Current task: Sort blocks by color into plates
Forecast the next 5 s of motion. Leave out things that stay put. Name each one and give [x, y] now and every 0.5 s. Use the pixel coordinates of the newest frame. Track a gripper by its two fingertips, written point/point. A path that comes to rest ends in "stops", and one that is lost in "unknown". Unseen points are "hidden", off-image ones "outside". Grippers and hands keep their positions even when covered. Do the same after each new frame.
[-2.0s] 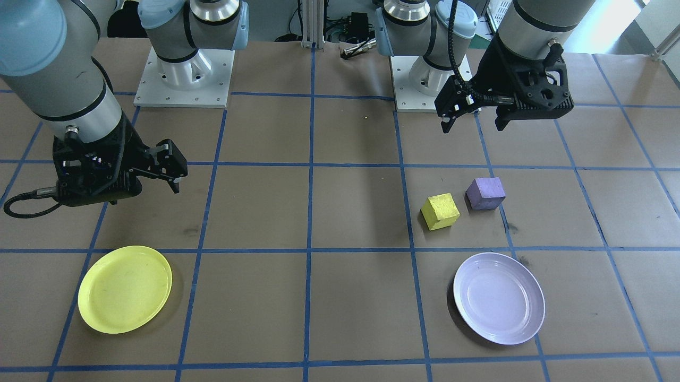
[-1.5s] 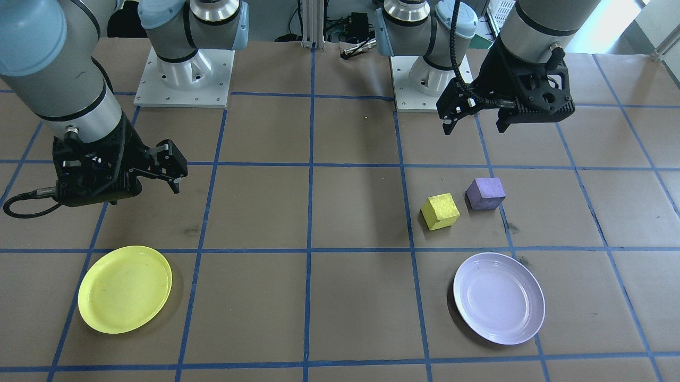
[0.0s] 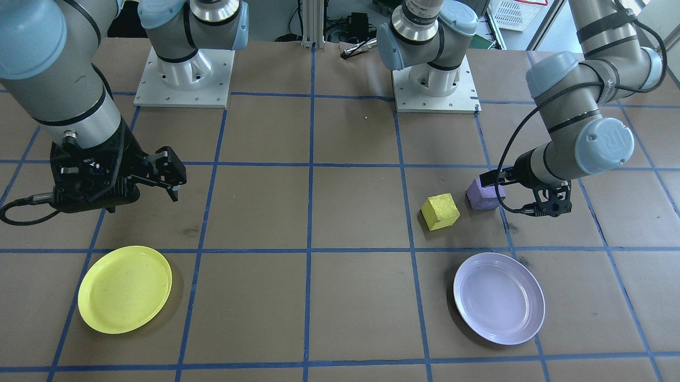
purple block: [486, 193] [486, 193] [486, 193] [486, 193] [486, 193] [487, 192] [490, 188] [526, 224] [551, 265] [541, 289] [534, 292]
robot's left gripper: [522, 179]/[486, 184] [518, 185]/[484, 190] [513, 193]/[480, 198] [511, 191]/[479, 196] [506, 188]/[475, 193] [491, 191]/[489, 191] [491, 184]/[491, 184] [541, 207]/[541, 207] [553, 267]/[553, 267] [544, 286]/[544, 286] [552, 287]/[526, 288]

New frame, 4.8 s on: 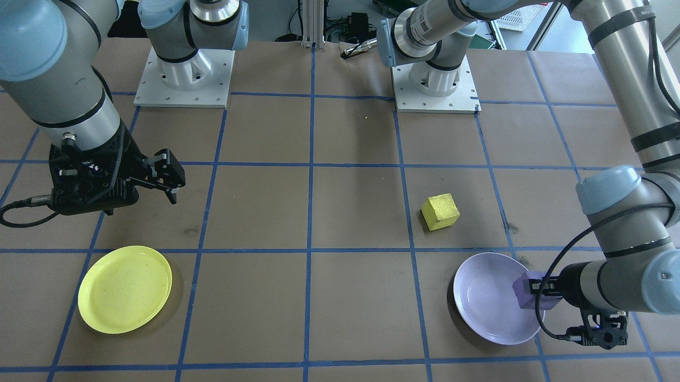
purple block: [537, 291] [531, 293] [525, 295] stops
yellow block: [440, 211] [440, 211] [440, 211] [440, 211] [440, 211] [440, 211] [442, 211] [419, 208] [375, 204] [310, 206] [297, 211]
robot's left gripper: [541, 287]/[538, 287] [556, 287]/[518, 289] [548, 287]/[508, 291] [519, 260]/[479, 271] [470, 215]/[436, 228] [461, 212]/[429, 224] [439, 216]/[439, 216] [440, 214]/[440, 214] [378, 206]/[378, 206] [305, 202]/[304, 202] [293, 204]/[255, 211]
robot's right gripper: [172, 199]/[114, 209] [172, 199]/[114, 209] [171, 199]/[113, 209] [171, 199]/[113, 209] [171, 199]/[113, 209] [173, 198]/[116, 208] [175, 198]/[118, 208] [175, 197]/[118, 207] [175, 197]/[118, 207] [170, 198]/[113, 208] [133, 203]/[75, 213]

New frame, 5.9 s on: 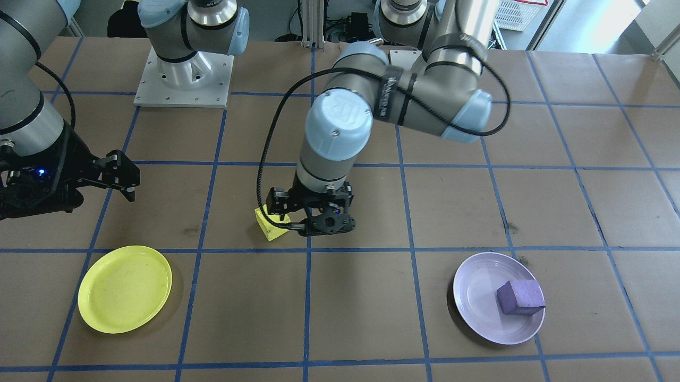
yellow block: [273, 220] [273, 220] [273, 220] [273, 220] [273, 220] [273, 220] [273, 220] [273, 220] [244, 233] [194, 256] [144, 279]
robot's left gripper: [328, 213]/[284, 217] [498, 182]/[446, 185] [528, 120]/[471, 124] [523, 100]/[461, 100] [556, 101]/[489, 106] [553, 115]/[486, 120] [526, 130]/[467, 134] [518, 135]/[461, 138] [503, 139]/[448, 139] [486, 139]/[432, 137] [483, 140]/[430, 137]
robot's right gripper: [131, 198]/[74, 208] [174, 192]/[120, 211] [245, 198]/[203, 222] [277, 203]/[242, 229] [283, 201]/[252, 225] [290, 198]/[260, 222] [283, 216]/[274, 222] [277, 221]/[277, 221] [256, 224]/[256, 224] [173, 255]/[173, 255] [130, 282]/[130, 282]

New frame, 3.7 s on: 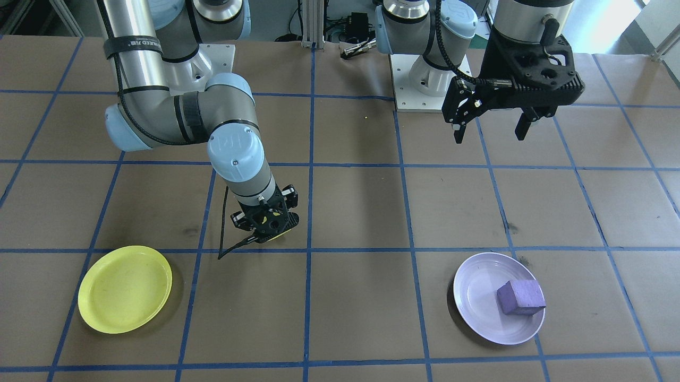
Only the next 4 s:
yellow block: [273, 220] [223, 243] [173, 266] [125, 288] stops
robot's left gripper: [517, 136]/[460, 139] [490, 140]/[436, 138] [484, 140]/[431, 137] [483, 140]/[430, 137] [482, 142]/[429, 139] stops
robot's right gripper: [274, 222]/[274, 222] [224, 236]/[224, 236] [151, 266]/[151, 266] [130, 285]/[124, 286] [148, 283]/[101, 288] [135, 271]/[84, 277] [138, 208]/[84, 209] [165, 151]/[110, 151] [169, 140]/[115, 139]

